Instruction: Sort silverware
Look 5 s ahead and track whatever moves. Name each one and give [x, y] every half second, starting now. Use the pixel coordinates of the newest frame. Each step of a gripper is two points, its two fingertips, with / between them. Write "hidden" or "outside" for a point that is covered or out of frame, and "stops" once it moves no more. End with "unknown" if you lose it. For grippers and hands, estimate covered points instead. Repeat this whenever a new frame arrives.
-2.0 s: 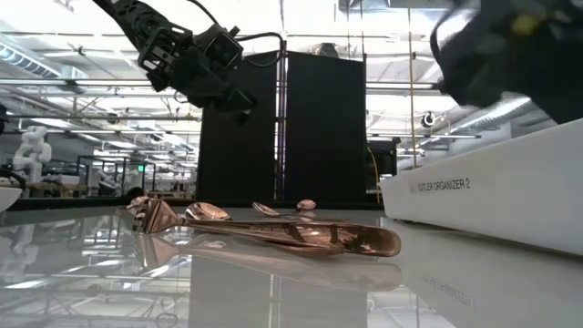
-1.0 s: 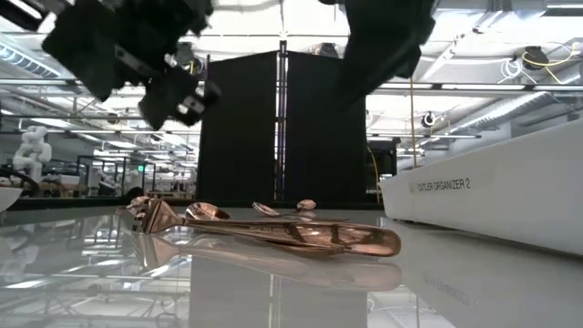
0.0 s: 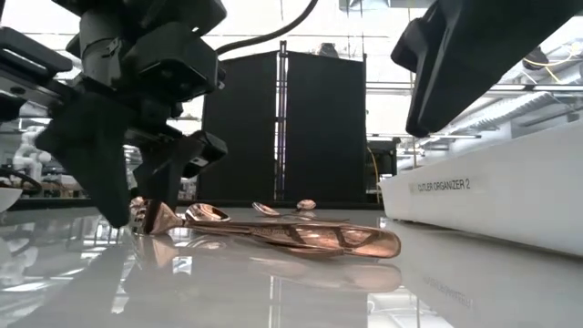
copper fork: [266, 230] [271, 143] [232, 79] [263, 73] [293, 66] [311, 30] [314, 23] [328, 37] [346, 54] [411, 81] [475, 108]
robot's left gripper: [161, 231]/[118, 227] [129, 162]/[128, 162] [134, 110]/[133, 110] [203, 23]/[203, 23] [224, 49]/[224, 49] [226, 29]/[226, 29] [229, 26]/[229, 26] [234, 12]/[223, 35] [174, 42]/[161, 56] [164, 36]/[153, 30] [209, 14]/outside
robot's right gripper: [425, 130]/[415, 135] [411, 122]/[402, 127] outside outside outside outside/[265, 47] [250, 9]/[253, 28] [252, 36]/[252, 36] [313, 48]/[313, 48] [429, 41]/[429, 41] [502, 116]/[502, 116]

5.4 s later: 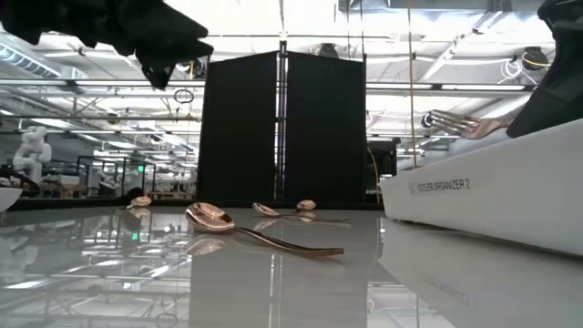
copper fork: [527, 129] [522, 86] [514, 48] [511, 102] [517, 101] [534, 133] hidden hidden hidden hidden hidden
robot's left gripper: [212, 48]/[206, 33] [232, 38]/[230, 21] [238, 53]/[236, 38] [233, 42]/[228, 26] [232, 53]/[228, 36] stops
robot's right gripper: [515, 140]/[515, 140] [497, 110]/[497, 110] [483, 55]/[483, 55] [460, 114]/[460, 114] [489, 107]/[489, 107] [510, 150]/[510, 150] [543, 174]/[543, 174] [567, 216]/[568, 216] [574, 217]/[580, 219] [571, 174]/[576, 175] [579, 177]/outside

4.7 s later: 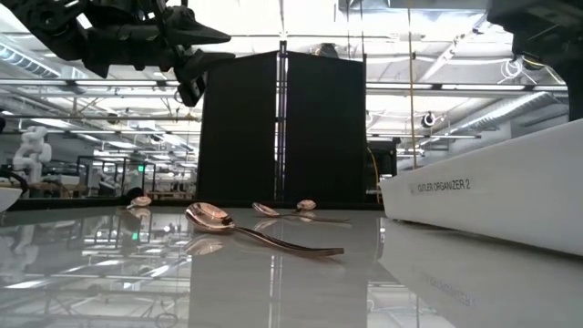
copper spoon: hidden hidden hidden hidden hidden hidden hidden hidden hidden [344, 92] [312, 62]
robot's left gripper: [233, 55]/[229, 39] [233, 56]/[229, 40] [234, 56]/[229, 42] [249, 111]/[248, 100] [259, 66]/[256, 56] [247, 58]/[242, 49] [246, 79]/[242, 72] [245, 83]/[241, 76] [245, 83]/[241, 76] [245, 82]/[241, 75] [235, 16]/[223, 8]
robot's right gripper: [581, 177]/outside [533, 147]/[544, 150] [482, 70]/[483, 71] [466, 101]/[467, 101] [424, 145]/[434, 144] [417, 183]/[428, 182] [414, 202]/[424, 201] [420, 221]/[431, 220] [424, 207]/[424, 207] [340, 96]/[340, 97] [294, 25]/[294, 26]

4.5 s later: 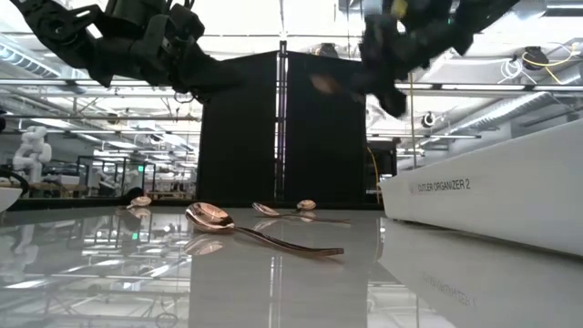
copper spoon: [344, 92] [312, 62] [283, 35] [271, 38] [266, 43] [263, 61] [259, 92] [261, 102] [264, 103] [288, 93] [316, 80]
robot's left gripper: [245, 82]/[241, 75] [235, 16]/[223, 8] [230, 2]/outside outside outside outside [242, 49]/[242, 49] [243, 66]/[243, 66] [245, 67]/[245, 67] [241, 77]/[240, 75] [224, 87]/[223, 88]
robot's right gripper: [340, 96]/[340, 97] [294, 25]/[294, 26] [264, 16]/[264, 17] [247, 34]/[247, 34] [244, 22]/[244, 23] [244, 24]/[244, 25] [246, 64]/[246, 77] [252, 99]/[255, 105] [256, 105]/[257, 107] [253, 97]/[253, 97] [307, 85]/[307, 85]

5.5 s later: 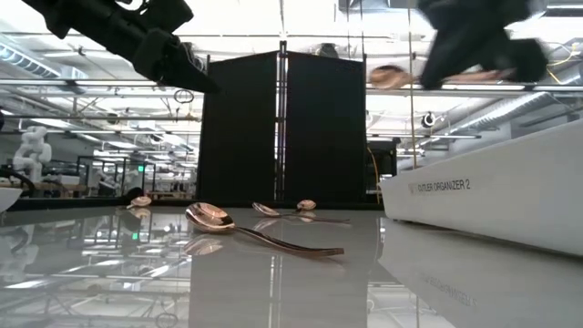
copper spoon: [442, 77] [548, 68] [556, 88] [561, 120] [564, 128] [565, 130] hidden hidden hidden hidden hidden
robot's left gripper: [220, 90]/[220, 91] [222, 88]/[220, 88] [222, 87]/[220, 86] [225, 86]/[222, 84] [230, 91]/[228, 89] [230, 91]/[228, 89] [230, 91]/[228, 90] [230, 91]/[228, 89] [230, 90]/[227, 88] [230, 90]/[227, 88] [201, 131]/[206, 128]
robot's right gripper: [421, 88]/[421, 88] [563, 71]/[563, 71] outside outside outside outside outside outside outside outside [471, 126]/[488, 137]

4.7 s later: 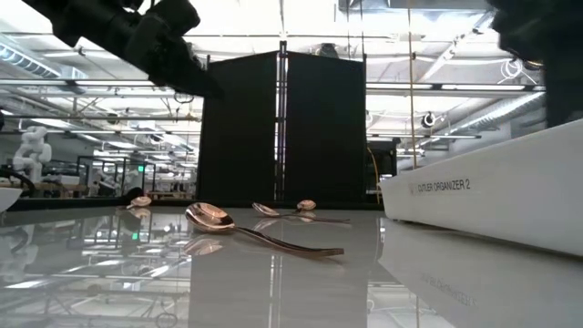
copper spoon: [135, 203] [135, 203] [135, 203] [135, 203] [135, 203] [136, 203] [138, 203] [145, 204] [152, 205] stops
robot's left gripper: [227, 95]/[225, 92] [170, 148]/[179, 147] [133, 166]/[146, 165] [130, 192]/[143, 193] [125, 199]/[138, 200] [121, 206]/[136, 207] [130, 206]/[131, 206] [138, 198]/[138, 198] [145, 196]/[145, 196] [161, 191]/[164, 191] [160, 202]/[168, 202]
robot's right gripper: [558, 132]/outside [443, 127]/[457, 136] [399, 112]/[409, 121] [399, 110]/[408, 119] [399, 105]/[408, 115] [403, 96]/[410, 106] [414, 90]/[421, 102] [413, 91]/[420, 102] [409, 88]/[417, 100] [405, 86]/[413, 97] [405, 85]/[413, 97]

